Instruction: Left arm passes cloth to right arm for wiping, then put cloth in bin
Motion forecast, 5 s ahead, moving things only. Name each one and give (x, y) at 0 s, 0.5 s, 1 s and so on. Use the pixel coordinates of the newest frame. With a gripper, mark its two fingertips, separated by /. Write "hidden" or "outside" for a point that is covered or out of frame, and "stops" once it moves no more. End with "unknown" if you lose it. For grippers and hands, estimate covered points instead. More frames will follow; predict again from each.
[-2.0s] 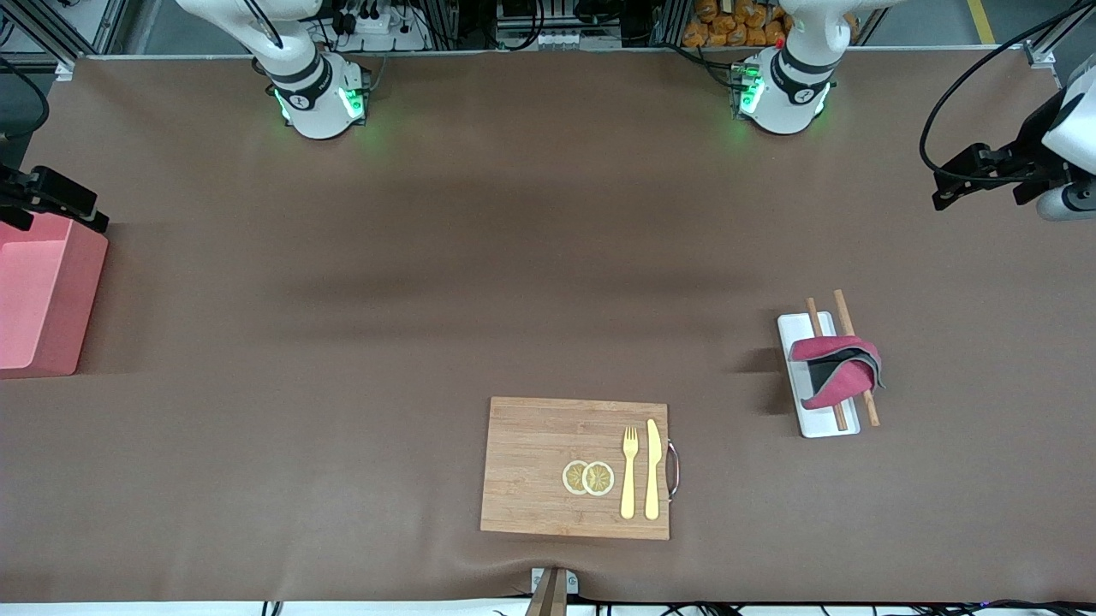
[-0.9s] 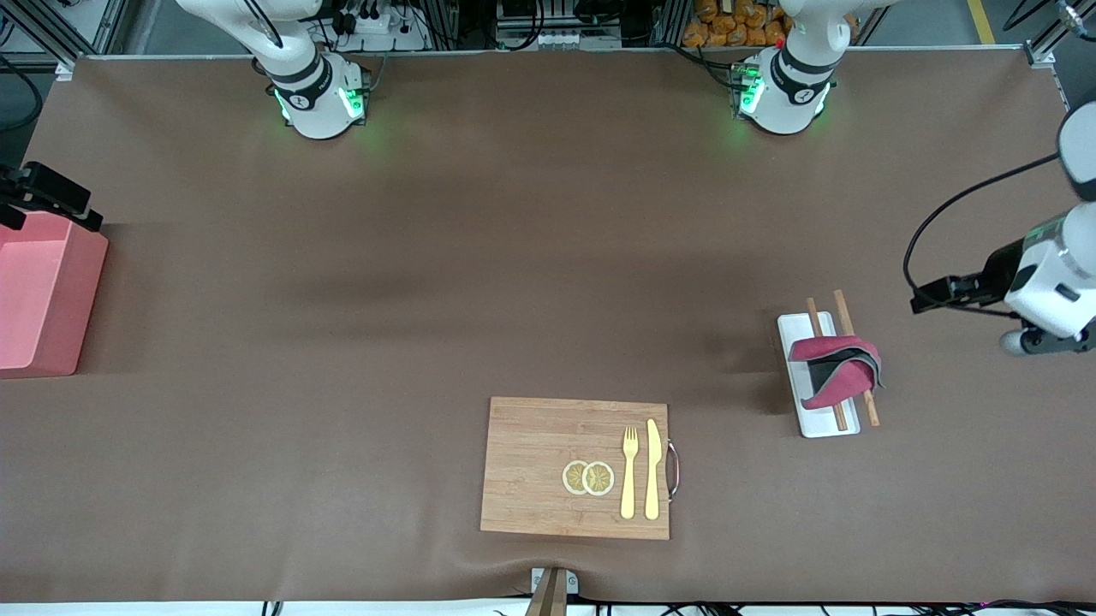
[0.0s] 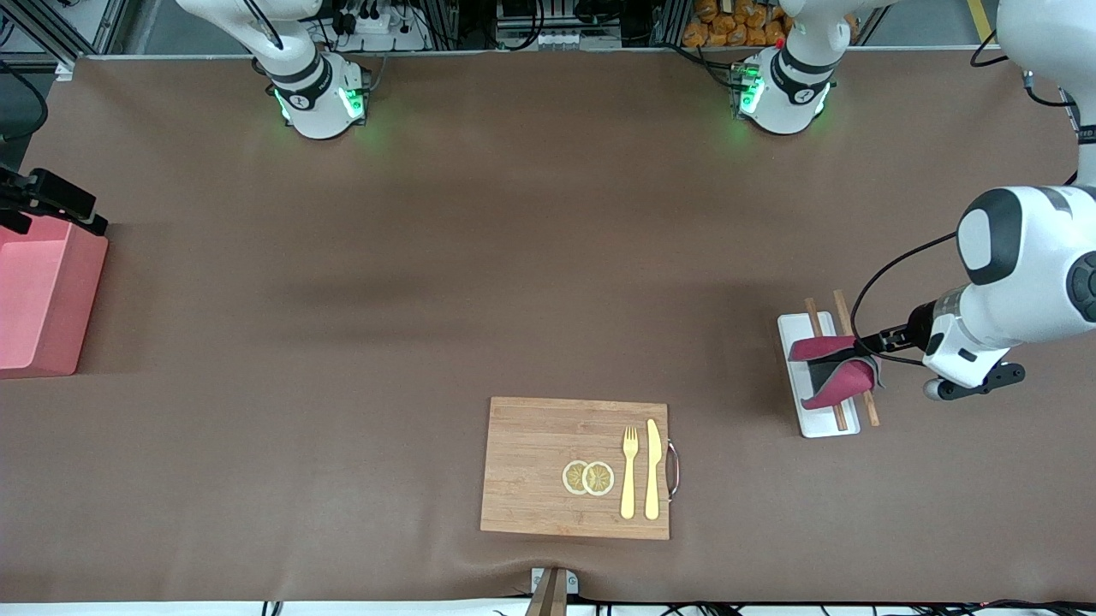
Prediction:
pink and grey cloth: (836, 370) (836, 370) (836, 370) (837, 367) (831, 363) (793, 351) (712, 336) (623, 327) (564, 318) (535, 311) (507, 305)
robot's left gripper: (859, 350)/(907, 337) (852, 358)/(895, 342) (851, 359)/(881, 348) (857, 355)/(859, 354) (860, 354)/(863, 353) (810, 333)/(813, 332) (721, 311)/(724, 310) (625, 298)/(627, 296) (568, 296)/(570, 295) (514, 287)/(516, 286) (483, 281)/(485, 279)
robot's right gripper: (31, 228)/(102, 229) (31, 228)/(102, 229) (31, 228)/(102, 229) (31, 228)/(102, 229) (40, 232)/(109, 234) (96, 244)/(160, 242) (233, 284)/(285, 293) (359, 288)/(404, 314) (424, 281)/(458, 320) (456, 283)/(484, 325) (469, 290)/(486, 316)

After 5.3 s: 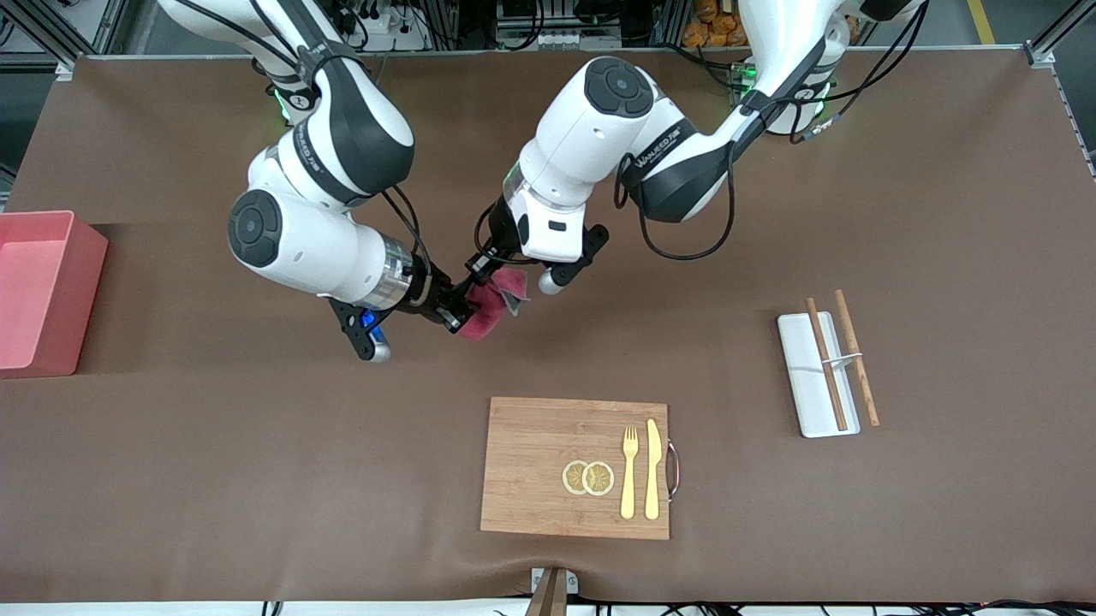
pink and grey cloth: (491, 301) (417, 305) (352, 311) (296, 319) (240, 328) (160, 333) (76, 317) (110, 334) (199, 345) (282, 349) (196, 300)
robot's left gripper: (476, 278)/(479, 275) (490, 300)/(513, 277) (603, 315)/(648, 280) (706, 305)/(764, 280) (760, 285)/(824, 263) (806, 278)/(874, 262) (866, 275)/(936, 265) (893, 260)/(963, 252) (922, 250)/(993, 243) (921, 242)/(991, 236) (921, 236)/(992, 231)
robot's right gripper: (471, 303)/(477, 310) (419, 307)/(420, 308) (341, 324)/(342, 325) (307, 341)/(308, 342) (232, 347)/(234, 347) (138, 338)/(139, 338) (43, 313)/(45, 312) (93, 337)/(94, 336) (205, 360)/(207, 359) (286, 351)/(287, 350) (235, 292)/(236, 292)

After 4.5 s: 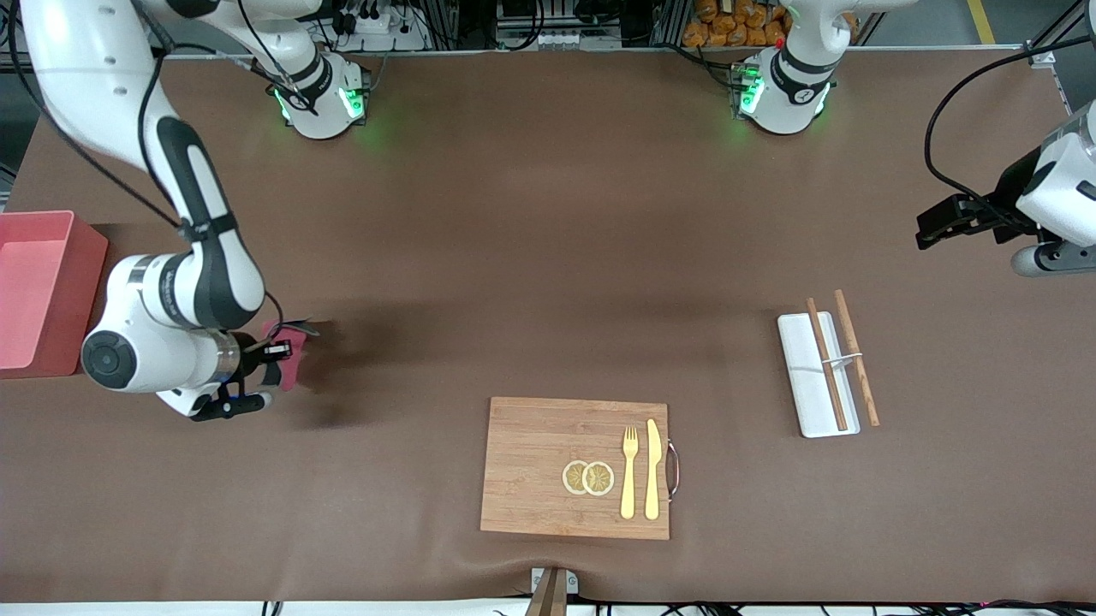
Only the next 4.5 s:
pink and grey cloth: (288, 352) (201, 303) (109, 259) (15, 253) hidden (31, 312) stops
robot's left gripper: (921, 243)/(992, 237) (921, 236)/(992, 231) (921, 232)/(993, 228) (920, 230)/(992, 226) (914, 229)/(987, 225) (914, 229)/(987, 225) (915, 229)/(988, 225) (924, 224)/(998, 220) (923, 222)/(997, 217) (931, 212)/(1005, 207)
robot's right gripper: (283, 353)/(285, 352) (241, 296)/(243, 295) (100, 257)/(102, 257) outside outside outside outside/(70, 293) (76, 261)/(145, 256) (60, 213)/(129, 214) (54, 203)/(121, 206)

